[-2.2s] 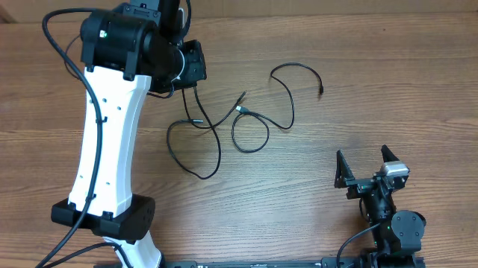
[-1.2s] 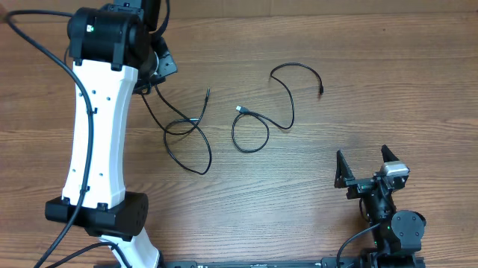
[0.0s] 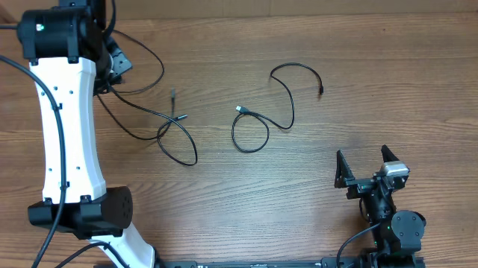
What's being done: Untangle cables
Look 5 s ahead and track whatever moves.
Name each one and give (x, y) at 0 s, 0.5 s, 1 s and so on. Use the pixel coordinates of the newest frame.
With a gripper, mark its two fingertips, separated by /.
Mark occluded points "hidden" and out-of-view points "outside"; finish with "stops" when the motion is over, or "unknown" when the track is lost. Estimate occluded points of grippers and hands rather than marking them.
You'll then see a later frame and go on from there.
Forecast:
long black cable: (147, 125) (134, 125) (130, 125) (126, 124) (125, 124) (125, 124) (125, 124) (125, 124) (125, 123) (120, 121) (100, 119)
robot's left gripper: (107, 82)/(107, 82) (83, 87)/(83, 87) (40, 109)/(43, 107) outside/(26, 122) (51, 114)/(84, 87) (62, 110)/(94, 87) (68, 121)/(102, 104) (43, 134)/(70, 116) (52, 106)/(76, 94) (61, 114)/(76, 107) (28, 135)/(28, 135)

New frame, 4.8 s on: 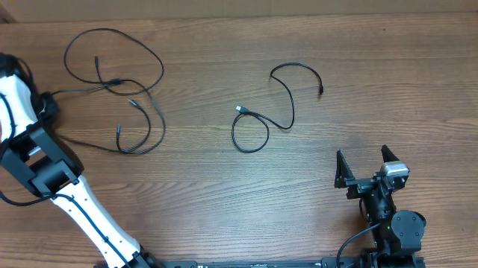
long black cable: (111, 119) (84, 119) (75, 119) (75, 119) (74, 119) (74, 120) stops
robot's left gripper: (48, 125)/(49, 125) outside/(3, 128) (1, 127)/(20, 108) (76, 91)/(90, 74) (108, 101)/(129, 88) (107, 98)/(122, 87) (110, 103)/(114, 100) (103, 93)/(103, 93) (99, 98)/(110, 91) (101, 97)/(109, 93) (103, 94)/(108, 91)

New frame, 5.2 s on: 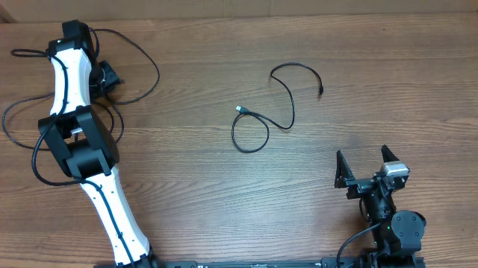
long black cable: (70, 119) (70, 119) (70, 119) (70, 119) (70, 120) (67, 126) (63, 135) (58, 144) stops
robot's left gripper: (104, 95)/(108, 92) (104, 98)/(110, 94) (100, 106)/(117, 95) (102, 102)/(115, 93) (107, 96)/(108, 95) (101, 102)/(101, 102) (70, 121)/(84, 109) (80, 99)/(99, 78) (189, 81)/(224, 69) (263, 114)/(298, 120) (277, 97)/(312, 102)

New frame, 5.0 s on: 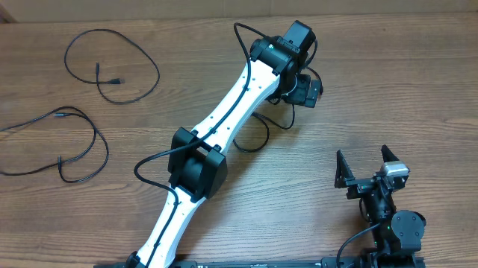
short black USB cable: (273, 109) (273, 109) (273, 109) (273, 109) (273, 109) (273, 109) (273, 109) (272, 108) (284, 112) (264, 116) (237, 119)
robot's left gripper: (277, 97)/(312, 102) (277, 103)/(313, 105) (277, 103)/(313, 105) (277, 103)/(313, 105) (277, 103)/(313, 105) (285, 97)/(321, 98) (286, 106)/(319, 111) (290, 117)/(295, 118) (297, 110)/(297, 110) (292, 116)/(292, 116) (273, 47)/(273, 47)

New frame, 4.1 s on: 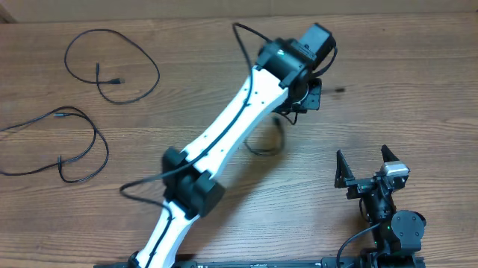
short black USB cable: (287, 113) (259, 116) (231, 119) (203, 122) (169, 115) (163, 126) (161, 131) (166, 141) (156, 147) (155, 160) (162, 166)
robot's left gripper: (301, 108)/(302, 108) (291, 106)/(292, 106) (270, 45)/(270, 45) (200, 65)/(200, 64) (165, 70)/(165, 70) (144, 88)/(144, 88) (145, 99)/(145, 99) (140, 125)/(140, 124) (122, 121)/(126, 119) (127, 123)/(139, 117) (130, 143)/(152, 132)

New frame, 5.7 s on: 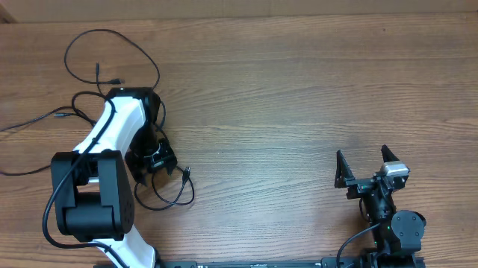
short black USB cable: (164, 168) (167, 169) (165, 159) (160, 148) (156, 146) (160, 147) (161, 147) (157, 147) stops
robot's left gripper: (146, 185)/(167, 176) (160, 189)/(173, 181) (171, 167)/(171, 167) (165, 139)/(165, 139) (155, 158)/(163, 154) (150, 153)/(182, 138) (172, 152)/(173, 152) (164, 169)/(165, 168) (165, 172)/(165, 171) (165, 167)/(168, 166) (146, 133)/(161, 126)

